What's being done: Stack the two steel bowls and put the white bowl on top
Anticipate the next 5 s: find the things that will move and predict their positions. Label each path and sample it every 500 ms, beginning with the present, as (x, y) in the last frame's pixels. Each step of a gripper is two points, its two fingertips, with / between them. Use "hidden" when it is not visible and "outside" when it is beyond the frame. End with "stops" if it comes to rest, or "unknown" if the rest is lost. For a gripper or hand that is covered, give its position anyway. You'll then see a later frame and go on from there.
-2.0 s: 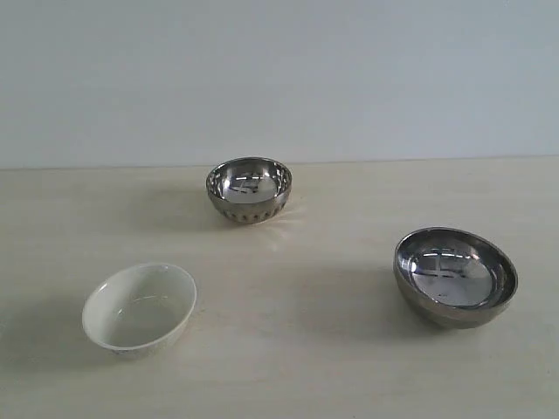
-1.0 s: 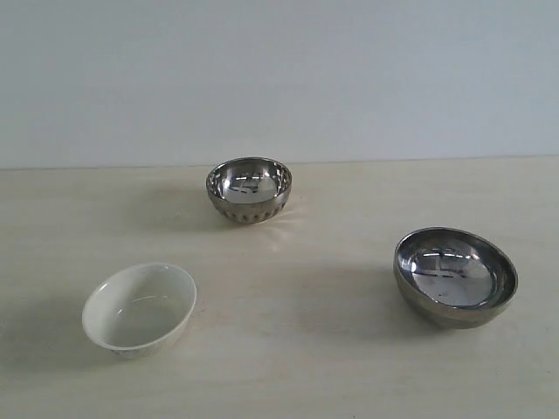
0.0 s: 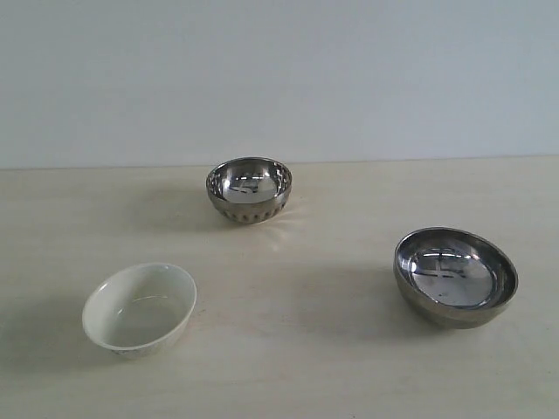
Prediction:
large smooth steel bowl: (455, 278) (453, 275) (452, 272) (450, 269) (368, 236) (284, 235) (274, 267) (263, 280) (263, 290) (265, 297) (265, 297)
robot's right gripper: outside (529, 216)/outside (492, 272)/(557, 292) (487, 271)/(496, 273) (395, 228)/(403, 230) (322, 225)/(330, 226) (311, 262)/(318, 263) (297, 276)/(304, 277) (300, 284)/(307, 285) stops

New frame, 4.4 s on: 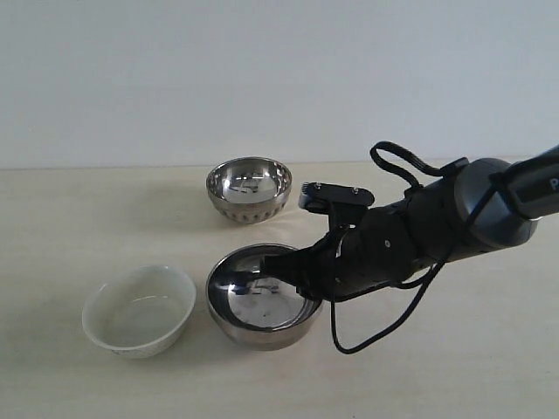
dimpled steel bowl: (249, 190) (249, 190) (249, 190) (249, 190) (249, 192) (254, 165) (275, 230) (272, 272) (267, 277) (264, 282) (263, 285)
robot's right gripper: (301, 287)/(308, 288) (300, 285)/(307, 285) (279, 271)/(318, 271) (273, 166)/(308, 173) (271, 195)/(299, 202) (288, 146)/(291, 146) (311, 206)/(313, 205) (306, 245)/(308, 244) (306, 262)/(308, 261) (276, 241)/(311, 236) (306, 246)/(307, 246)

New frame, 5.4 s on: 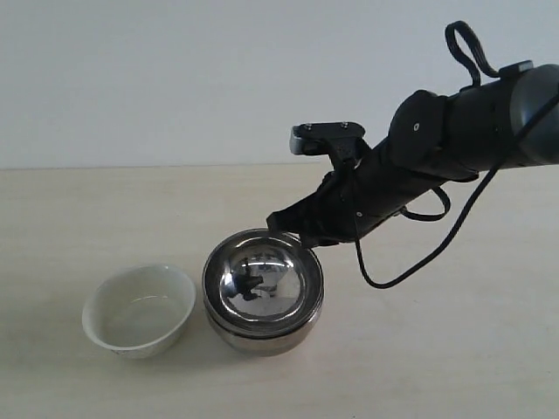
white ceramic bowl: (140, 310) (140, 310) (140, 310) (140, 310) (140, 310) (141, 311) (121, 289) (113, 250) (246, 240) (273, 261) (270, 274)
robot's right gripper: (304, 240)/(304, 240) (263, 247)/(263, 247) (245, 212)/(245, 212) (92, 320)/(154, 261) (72, 374)/(118, 314) (91, 382)/(120, 339) (100, 357)/(101, 355) (56, 299)/(57, 297) (231, 270)/(232, 269) (228, 293)/(229, 291) (223, 299)/(231, 290)

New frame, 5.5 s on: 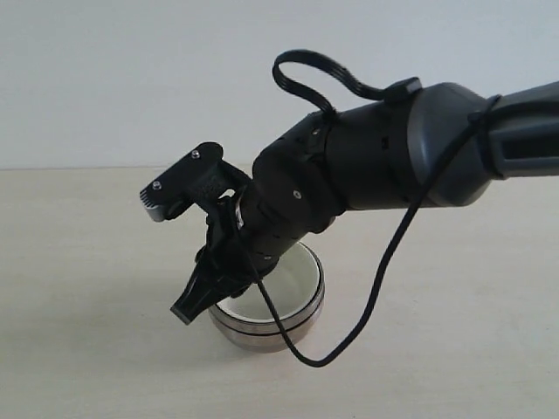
robot's right gripper: (210, 285)/(227, 266) (210, 232)/(210, 232) (318, 49)/(318, 49) outside outside outside outside outside outside outside outside

